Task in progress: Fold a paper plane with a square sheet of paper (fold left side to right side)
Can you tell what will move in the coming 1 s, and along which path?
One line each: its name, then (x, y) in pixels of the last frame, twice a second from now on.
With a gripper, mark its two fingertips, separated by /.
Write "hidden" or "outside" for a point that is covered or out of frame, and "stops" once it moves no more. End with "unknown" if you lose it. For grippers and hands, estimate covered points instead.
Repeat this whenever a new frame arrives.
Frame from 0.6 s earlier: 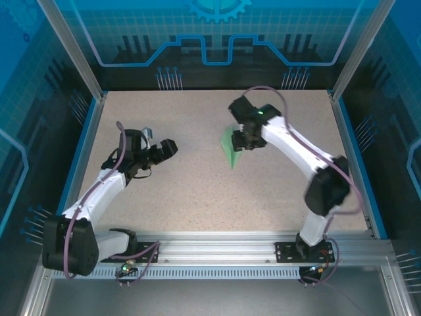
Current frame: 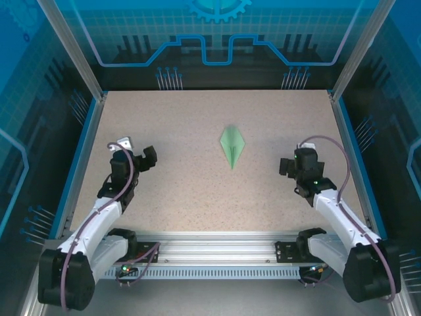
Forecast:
robot's left gripper: (125, 155)/(148, 148) (139, 151)/(161, 151) (140, 149)/(161, 150)
robot's right gripper: (287, 162)/(312, 164) (282, 152)/(304, 153) (275, 149)/(297, 147)

